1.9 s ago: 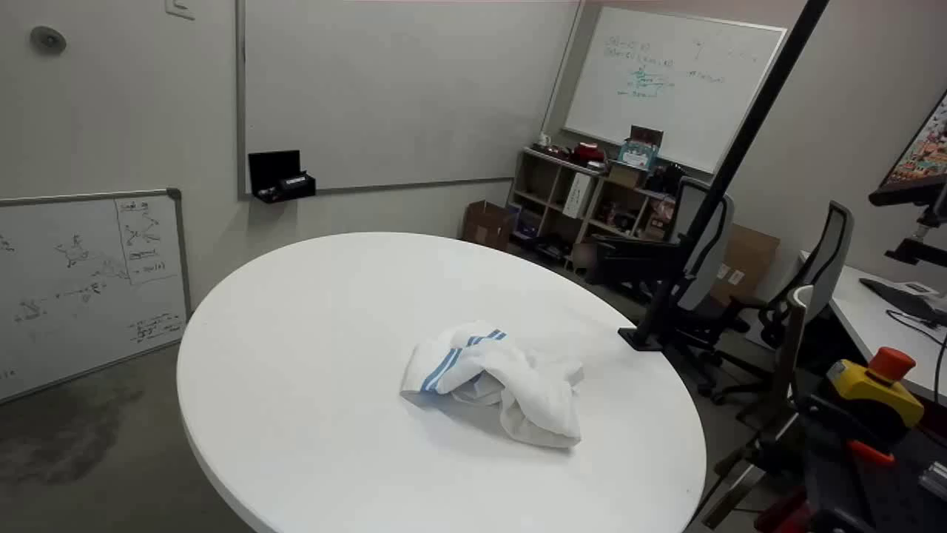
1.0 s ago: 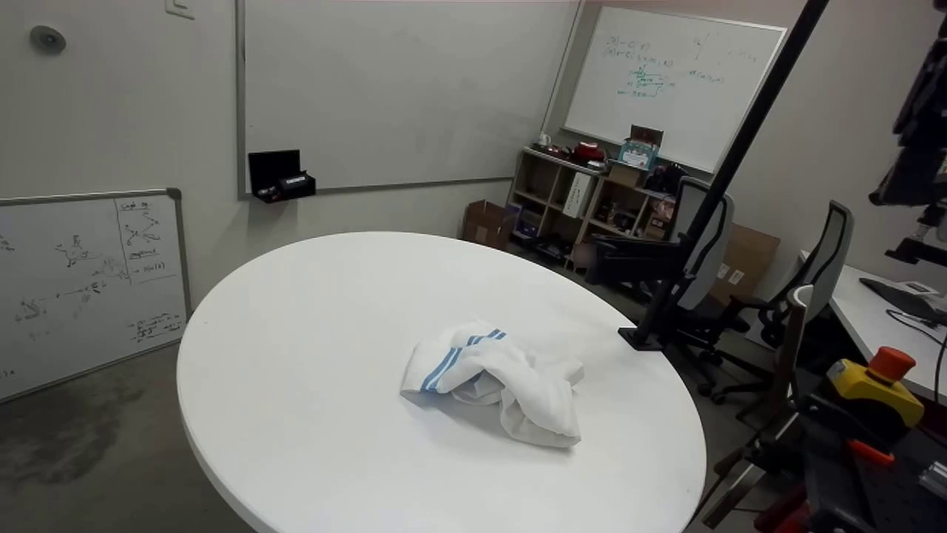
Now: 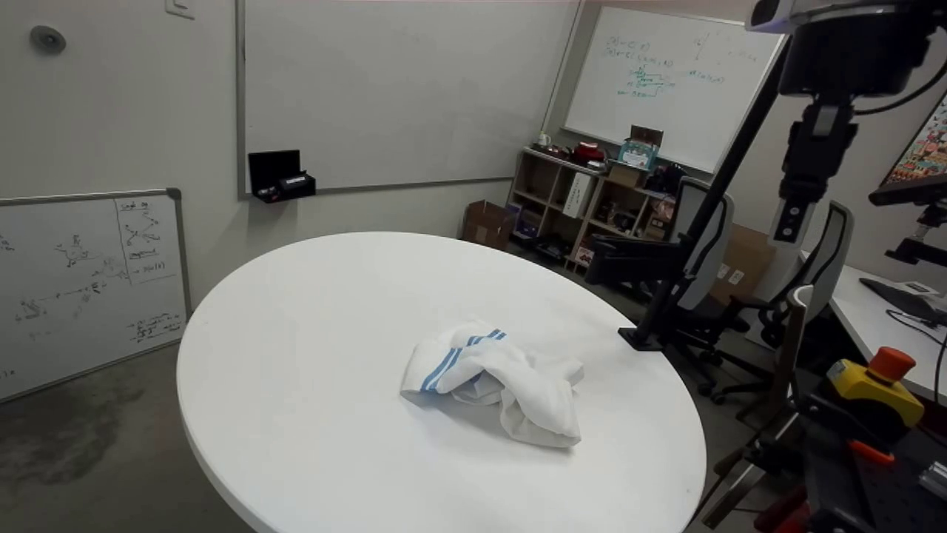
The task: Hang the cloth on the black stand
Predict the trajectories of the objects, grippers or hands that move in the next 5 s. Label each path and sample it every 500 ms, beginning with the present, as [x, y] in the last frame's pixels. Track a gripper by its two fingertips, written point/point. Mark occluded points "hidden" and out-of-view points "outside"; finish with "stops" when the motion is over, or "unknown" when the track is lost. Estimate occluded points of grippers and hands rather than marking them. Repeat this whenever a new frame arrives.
gripper: [787, 225]/[779, 245] [735, 251]/[716, 270] [682, 278]/[653, 303] [617, 269]/[582, 294] [576, 281]/[538, 307] [579, 285]/[541, 310] [563, 304]/[530, 331] [533, 321]/[509, 350] [510, 334]/[493, 367] [504, 350]/[492, 381] [501, 368]/[497, 380]

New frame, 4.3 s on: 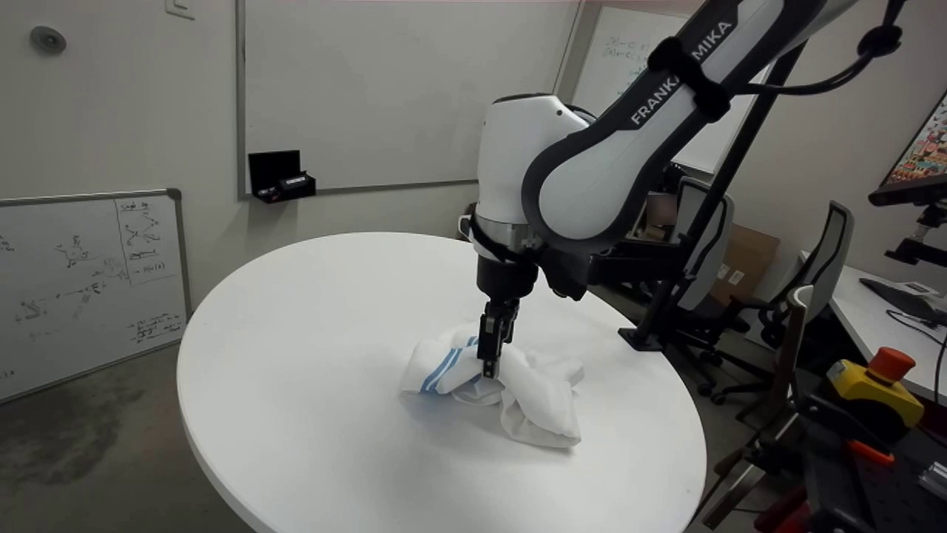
white cloth with blue stripes: [499, 382] [500, 378] [502, 374] [506, 368] [553, 344] [598, 309] [637, 253] [669, 181] [683, 168] [693, 171] [685, 184]
gripper: [503, 343]/[489, 377] [503, 365]/[496, 383] [498, 369]/[498, 371] [508, 330]/[507, 332] [561, 302]/[560, 303] [614, 261]/[614, 262] [659, 206]/[658, 207] [696, 130]/[695, 129] [730, 85]/[728, 84] [734, 113]/[732, 113] [706, 146]/[703, 146]

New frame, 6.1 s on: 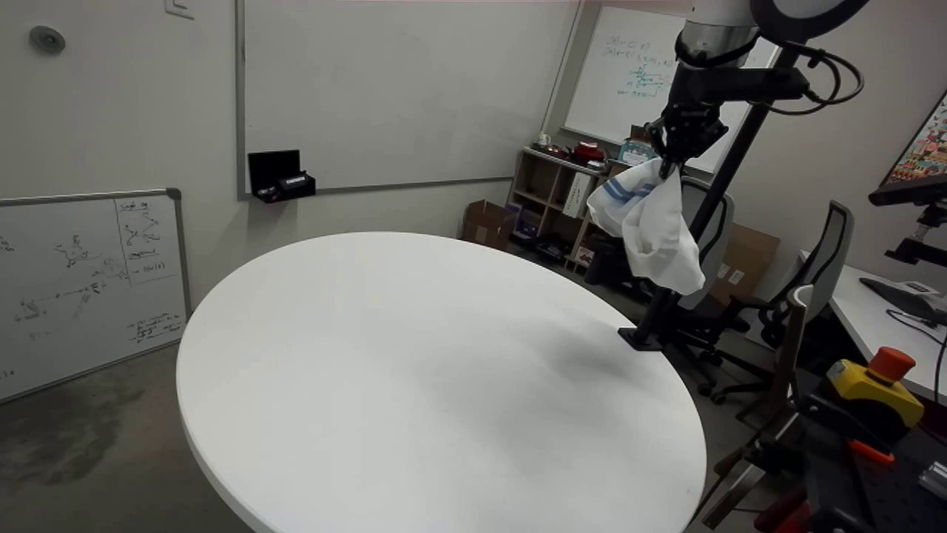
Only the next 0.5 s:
white cloth with blue stripes: [648, 224] [643, 256]

